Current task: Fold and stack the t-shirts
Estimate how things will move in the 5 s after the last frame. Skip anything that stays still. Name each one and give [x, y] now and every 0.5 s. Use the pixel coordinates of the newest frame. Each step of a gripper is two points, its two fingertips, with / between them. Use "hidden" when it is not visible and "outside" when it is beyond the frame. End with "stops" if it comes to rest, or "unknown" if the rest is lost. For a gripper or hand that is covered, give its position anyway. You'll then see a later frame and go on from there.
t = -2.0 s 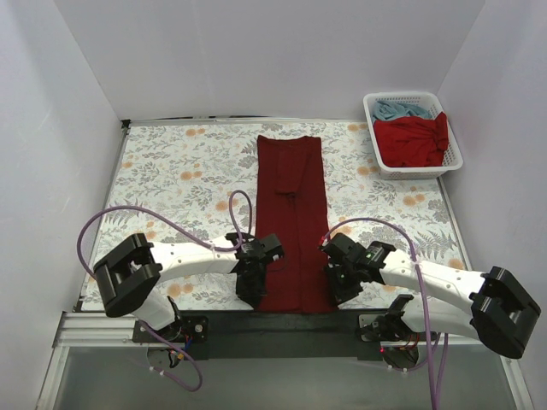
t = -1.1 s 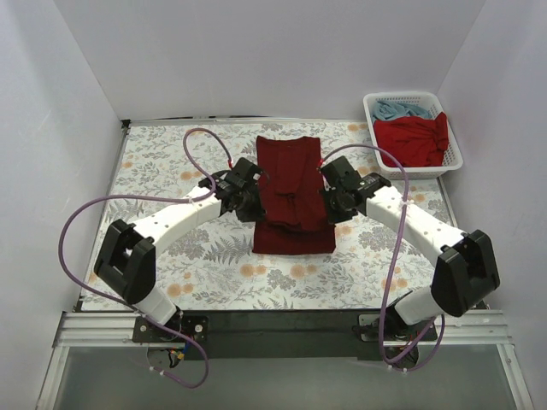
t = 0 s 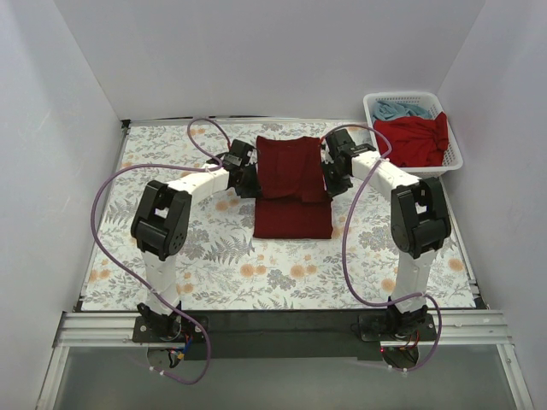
dark red t-shirt: [291, 189] [291, 189] [291, 189] [287, 194] [282, 200] stops
robot's left gripper: [256, 196]/[260, 194] [252, 197]/[265, 193] [266, 223]/[274, 222] [261, 239]/[269, 237] [258, 234]/[266, 231] [255, 250]/[259, 247] [248, 247]/[251, 243] [254, 251]/[257, 248] [259, 245]/[262, 242] [281, 253]/[284, 251] [257, 222]/[259, 219]
robot's right gripper: [330, 196]/[330, 196] [327, 193]/[334, 192] [310, 207]/[313, 207] [294, 186]/[297, 186] [308, 200]/[313, 199] [314, 239]/[317, 241] [314, 236]/[317, 237] [282, 247]/[285, 249] [285, 241]/[287, 242] [309, 248]/[311, 250] [307, 218]/[309, 220]

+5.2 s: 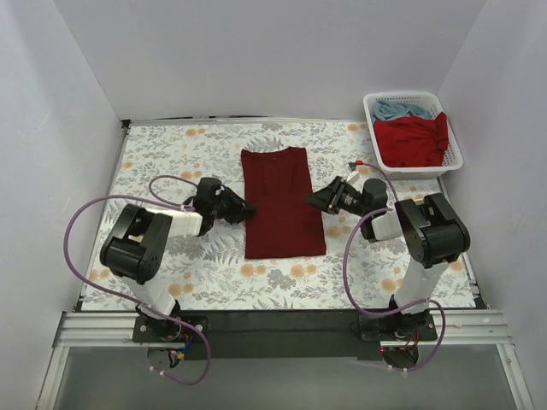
dark red t-shirt: [280, 203] [280, 205] [280, 205] [280, 205] [280, 205] [280, 205] [280, 205] [280, 205] [280, 205] [280, 226] [279, 262]
robot's left gripper: [255, 211]/[257, 208] [247, 211]/[248, 208] [240, 195]/[245, 189] [238, 238]/[257, 230] [239, 251]/[258, 246] [241, 253]/[259, 248] [241, 256]/[258, 252] [243, 255]/[254, 253] [244, 258]/[255, 256] [252, 257]/[254, 257] [246, 320]/[249, 320]
robot's right gripper: [304, 197]/[306, 199] [302, 198]/[304, 201] [309, 192]/[313, 194] [320, 237]/[330, 236] [318, 252]/[328, 250] [317, 252]/[324, 250] [319, 252]/[319, 252] [319, 252]/[319, 252] [318, 252]/[318, 252] [318, 253]/[318, 253] [326, 316]/[326, 316]

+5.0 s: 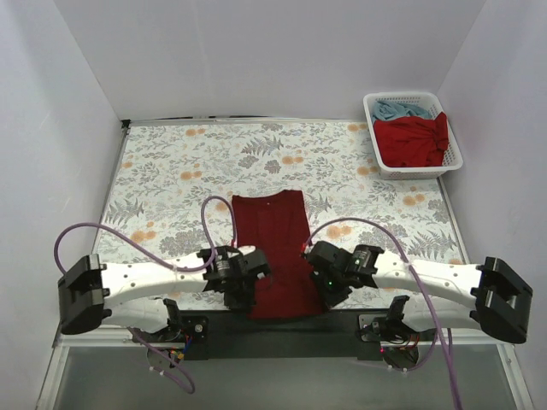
dark red t-shirt: [279, 255] [276, 253] [272, 242] [268, 235] [268, 234] [267, 231] stops
robot's left gripper: [247, 310]/[250, 310] [251, 296]/[253, 295] [247, 249]/[249, 248] [236, 216]/[238, 215] [230, 219]/[232, 218] [219, 216]/[232, 207] [231, 206]/[239, 202] [226, 205]/[229, 203] [221, 197]/[227, 190] [242, 240]/[247, 234] [234, 244]/[238, 239]
robot's right gripper: [324, 307]/[324, 307] [311, 287]/[311, 287] [305, 239]/[305, 239] [295, 207]/[295, 207] [298, 206]/[298, 206] [293, 198]/[298, 197] [279, 199]/[286, 197] [278, 198]/[283, 198] [285, 190]/[290, 190] [289, 233]/[292, 234] [292, 231]/[294, 233]

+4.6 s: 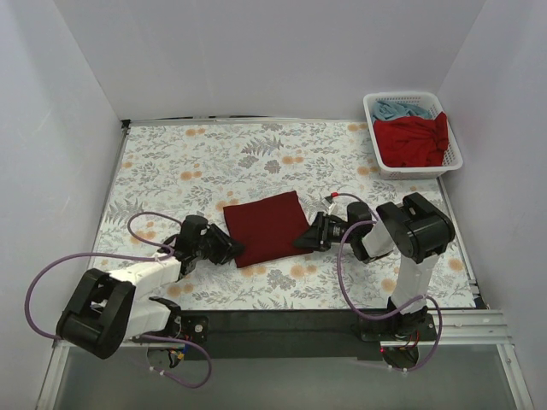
dark red t-shirt: [268, 229] [268, 229] [268, 229] [268, 229] [268, 229] [268, 229] [271, 229] [336, 220] [364, 216] [372, 217] [382, 217]
robot's left gripper: [240, 251]/[244, 246] [231, 244]/[235, 238] [224, 240]/[228, 234] [234, 219]/[238, 214] [217, 202]/[226, 197] [206, 206]/[217, 202] stops
robot's right gripper: [293, 241]/[296, 243] [281, 229]/[283, 230] [253, 249]/[256, 251] [265, 223]/[267, 225] [294, 212]/[303, 212] [298, 225]/[309, 224] [301, 229]/[301, 229] [372, 216]/[372, 216] [379, 204]/[390, 203] [332, 213]/[343, 211] [350, 217]/[350, 217]

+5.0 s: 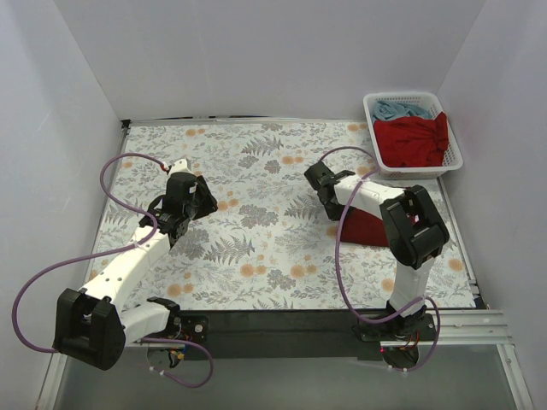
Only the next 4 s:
dark red t-shirt: [379, 217] [404, 215] [417, 214] [422, 214] stops
robot's left gripper: [203, 204]/[215, 200] [204, 205]/[215, 200] [204, 205]/[216, 201] [205, 206]/[216, 201] [205, 206]/[216, 202] [203, 208]/[215, 204] [161, 200]/[184, 189] [146, 226]/[173, 210] [147, 231]/[171, 216]
robot's right gripper: [346, 217]/[346, 217] [374, 220]/[374, 220] [384, 215]/[384, 215] [389, 218]/[389, 218] [387, 221]/[390, 219] [358, 185]/[374, 182] [384, 204]/[419, 203] [398, 221]/[433, 223] [395, 224]/[429, 226]

